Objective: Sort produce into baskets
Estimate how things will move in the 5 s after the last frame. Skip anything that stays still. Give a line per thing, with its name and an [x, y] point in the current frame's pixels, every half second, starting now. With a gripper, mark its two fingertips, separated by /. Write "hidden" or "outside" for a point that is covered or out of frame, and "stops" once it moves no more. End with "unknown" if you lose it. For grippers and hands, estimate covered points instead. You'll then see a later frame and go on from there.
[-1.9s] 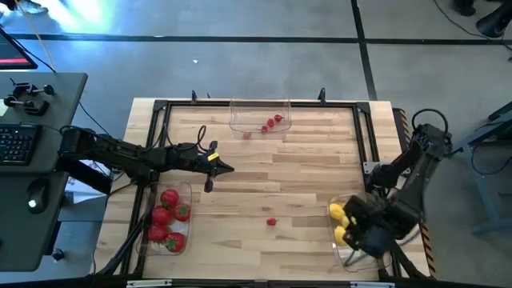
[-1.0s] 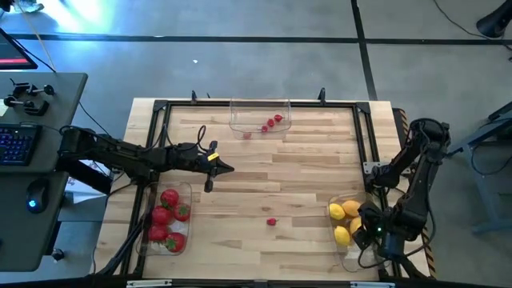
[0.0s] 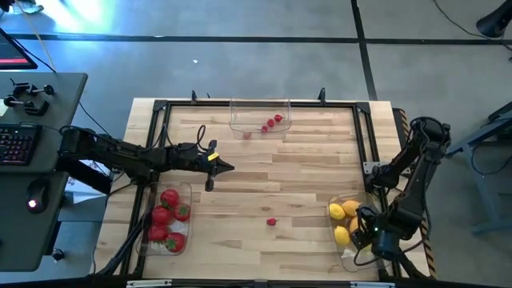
small red raspberry: [271, 222] [271, 222] [271, 222] [271, 222] [271, 222] [271, 222] [268, 204] [264, 177] [260, 125] hidden hidden
robot's right gripper: [359, 238]/[371, 231] [356, 241]/[365, 235] [343, 228]/[347, 223] [304, 218]/[307, 208] [280, 225]/[281, 212] [274, 226]/[275, 214] [272, 220]/[272, 216] [264, 181]/[265, 179] [262, 122]/[263, 120] [264, 121]/[265, 119] [268, 120]/[269, 119]

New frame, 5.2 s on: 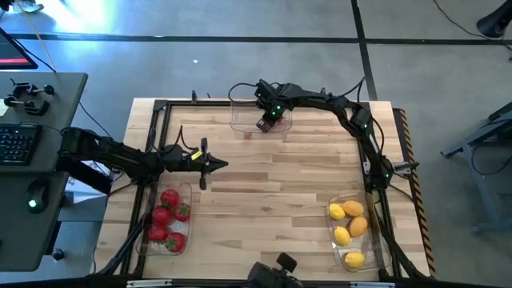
robot's left gripper: [228, 165]/[228, 165] [228, 165]/[228, 165] [228, 165]/[228, 165] [226, 164]/[226, 164] [218, 160]/[218, 160] [211, 154]/[211, 154] [203, 151]/[203, 151] stops
robot's right gripper: [268, 122]/[269, 120] [266, 120]/[271, 114] [267, 119]/[267, 118] [281, 133]/[281, 133] [300, 139]/[300, 139] [312, 143]/[312, 143] [320, 146]/[320, 146] [324, 144]/[324, 144] [327, 136]/[327, 136] stops

